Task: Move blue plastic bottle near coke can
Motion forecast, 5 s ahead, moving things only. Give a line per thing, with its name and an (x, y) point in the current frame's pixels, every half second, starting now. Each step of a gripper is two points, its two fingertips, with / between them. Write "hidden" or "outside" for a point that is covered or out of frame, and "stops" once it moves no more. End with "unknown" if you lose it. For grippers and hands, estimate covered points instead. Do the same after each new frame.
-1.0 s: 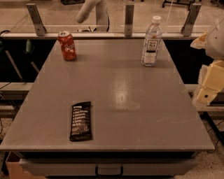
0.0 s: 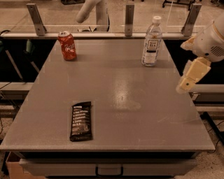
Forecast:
clear plastic bottle: (152, 43) (152, 43) (152, 43) (152, 43) (152, 43) (153, 41) (157, 34) (158, 29) (153, 28) (130, 26) (109, 27)
robot gripper: (180, 91)/(182, 46) (167, 78)/(173, 41) (155, 65)/(165, 35) (149, 58)/(158, 34) (145, 51)/(152, 35) (144, 44)/(149, 34) (149, 36)/(153, 28) (151, 31)/(154, 24) (146, 30)/(149, 23) (122, 27)/(126, 21) (101, 29)/(105, 22)

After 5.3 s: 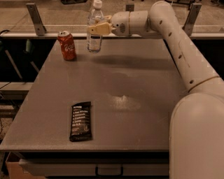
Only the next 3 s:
clear plastic bottle: (95, 28) (90, 32) (87, 36) (85, 37) (84, 38) stops
robot gripper: (87, 30)/(91, 23) (82, 34)/(86, 27) (78, 38)/(82, 31) (77, 40)/(82, 31) (77, 47)/(82, 31) (90, 42)/(97, 24) (104, 37)/(113, 17)

